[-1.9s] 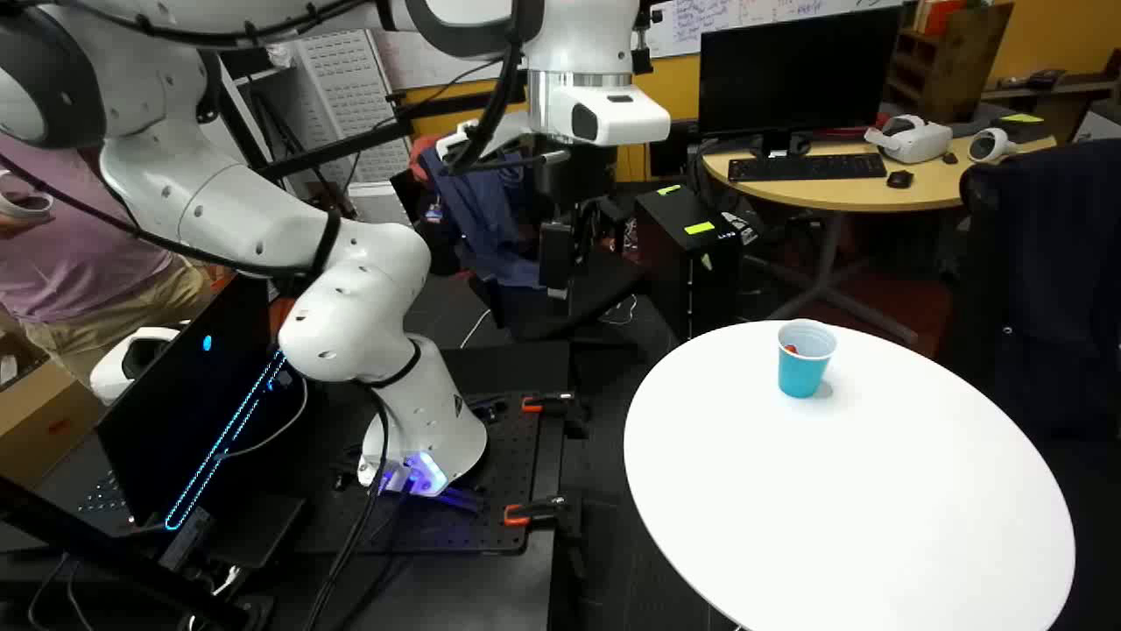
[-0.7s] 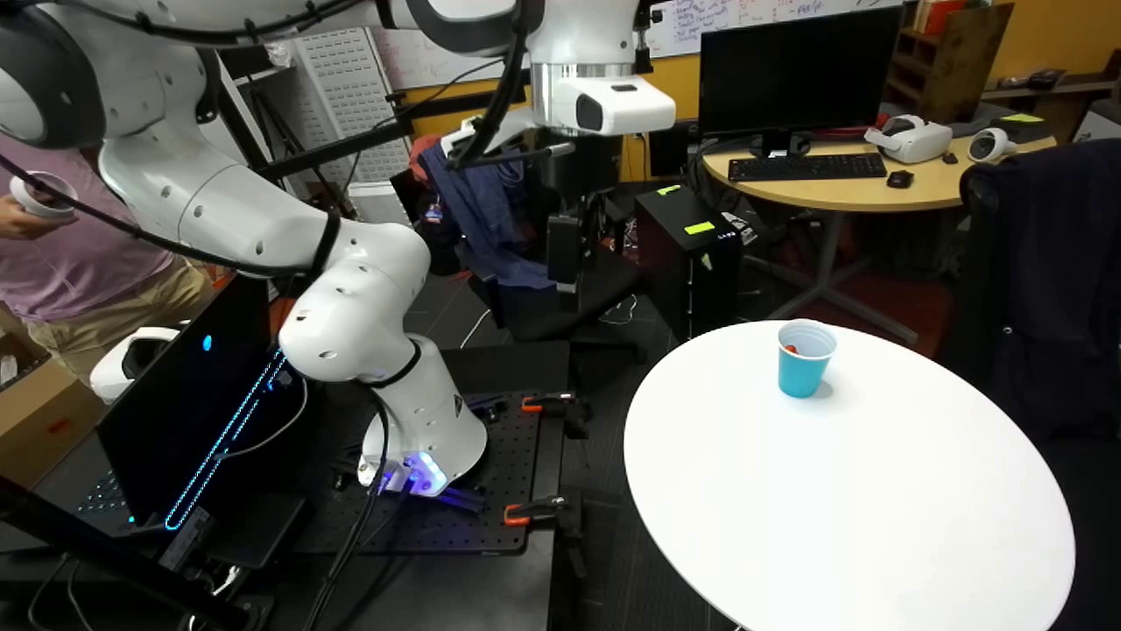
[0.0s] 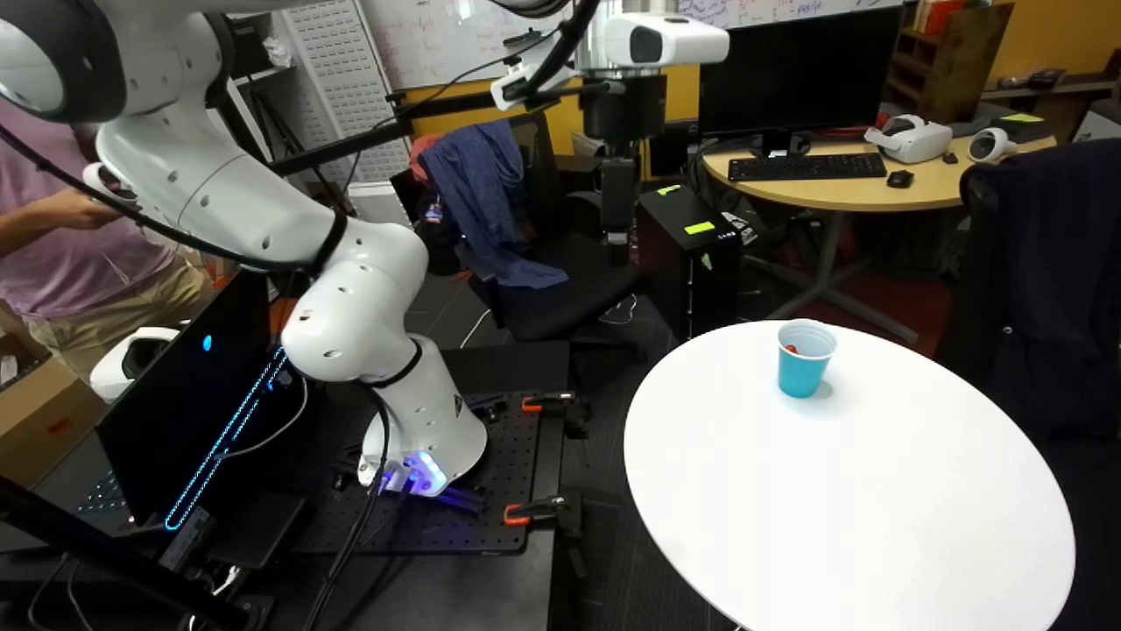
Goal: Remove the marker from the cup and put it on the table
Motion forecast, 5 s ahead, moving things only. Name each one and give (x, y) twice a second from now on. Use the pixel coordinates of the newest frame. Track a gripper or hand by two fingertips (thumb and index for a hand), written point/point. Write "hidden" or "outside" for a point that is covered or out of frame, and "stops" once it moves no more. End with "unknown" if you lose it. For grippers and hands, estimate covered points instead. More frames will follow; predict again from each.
human hand: (96, 193)/(123, 210) (144, 211)/(170, 230) (153, 216)/(178, 235) (167, 228)/(191, 246) (106, 208)/(133, 225) (99, 197)/(129, 215) (132, 207)/(159, 224) (147, 219)/(173, 236) (147, 229)/(173, 247) (149, 236)/(174, 253) (154, 241)/(178, 258)
gripper: (624, 263)/(627, 234) (677, 245)/(669, 221) (717, 257)/(699, 234) (743, 265)/(718, 242) (753, 279)/(727, 255) (754, 279)/(727, 254) (771, 271)/(741, 248) (792, 280)/(760, 257) (818, 290)/(784, 265) (828, 305)/(793, 279) (812, 322)/(787, 301)

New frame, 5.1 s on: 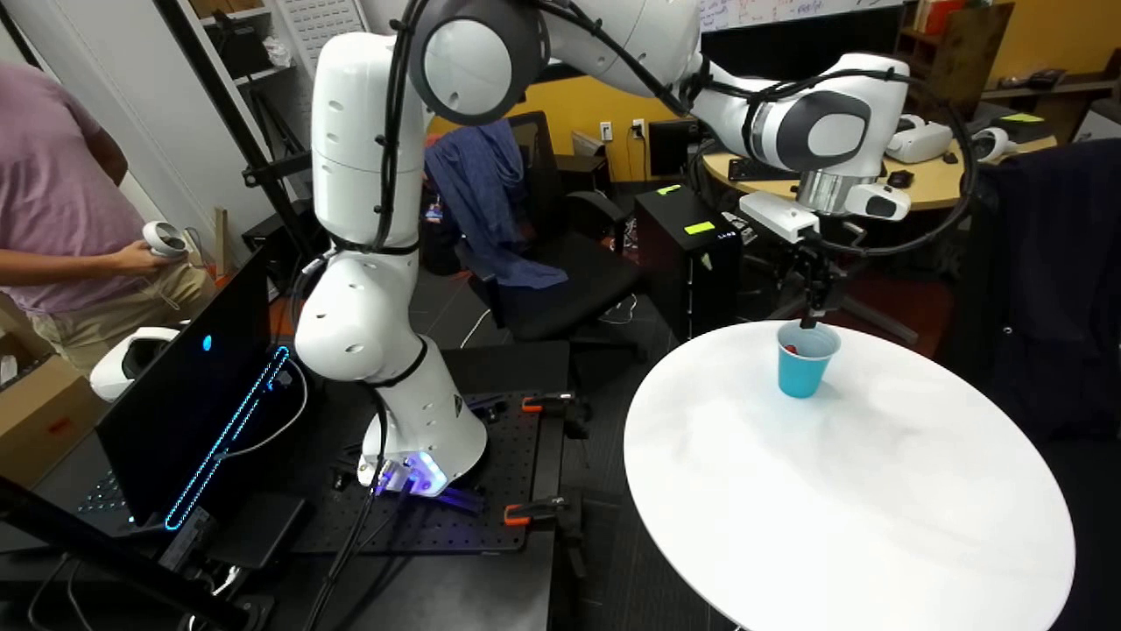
human hand: (156, 242)/(179, 259) (160, 246)/(183, 263) (165, 251)/(187, 267) (169, 255)/(191, 270) (172, 258)/(194, 274) (174, 261)/(195, 277) (176, 264)/(195, 281) (177, 266)/(196, 284) (177, 263)/(196, 280) (165, 246)/(188, 264) (139, 234)/(163, 252)
gripper: (808, 326)/(784, 306) (805, 333)/(779, 312) (806, 329)/(784, 312) (814, 338)/(791, 320) (815, 344)/(795, 328) (814, 350)/(797, 335) (811, 359)/(794, 344) (809, 365)/(793, 351) (804, 362)/(797, 356) (810, 356)/(803, 349) (810, 333)/(803, 327)

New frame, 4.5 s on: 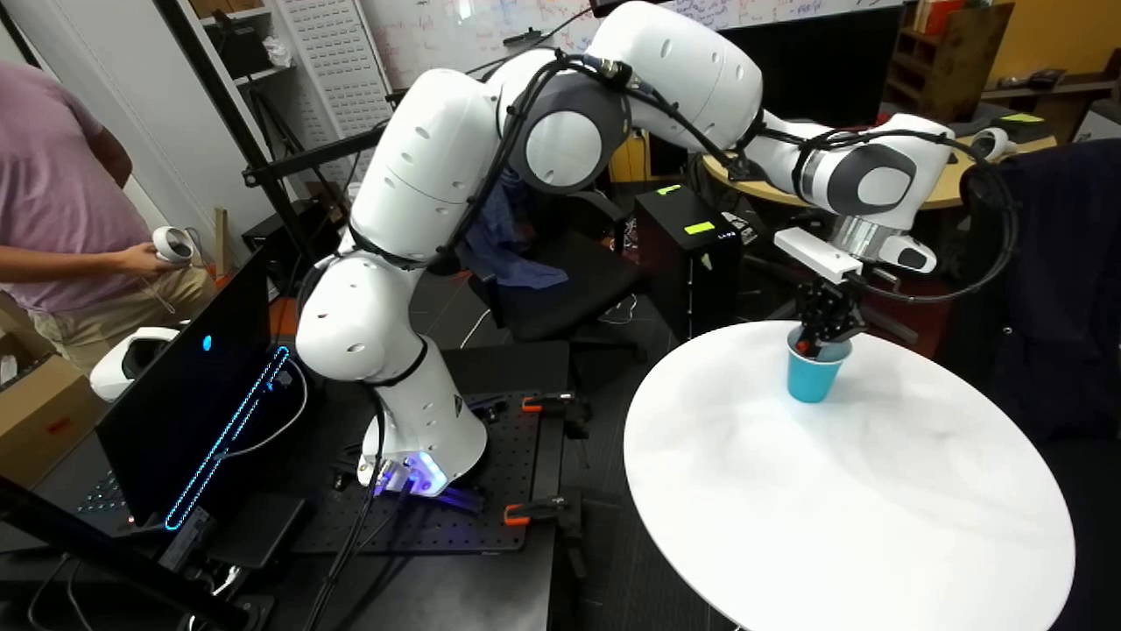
red and white marker: (815, 368) (811, 348) (808, 327) (811, 316) (829, 340) (845, 393) (852, 442) (854, 473) (858, 488) (855, 510) (846, 540)
human hand: (165, 245)/(187, 263) (138, 233)/(162, 251) (111, 220)/(136, 239) (83, 220)/(110, 240) (70, 251)/(97, 271) (88, 285)/(111, 304) (104, 301)/(127, 321) (113, 310)/(136, 329) (115, 313)/(137, 331) (97, 301)/(120, 319) (68, 279)/(94, 298)
gripper: (810, 355)/(803, 349) (809, 331)/(803, 325) (802, 308)/(796, 302) (798, 296)/(793, 290) (813, 321)/(810, 314) (825, 377)/(824, 369) (831, 432)/(831, 423) (833, 457)/(833, 449) (844, 468)/(843, 459) (848, 480)/(844, 450) (852, 466)/(849, 426)

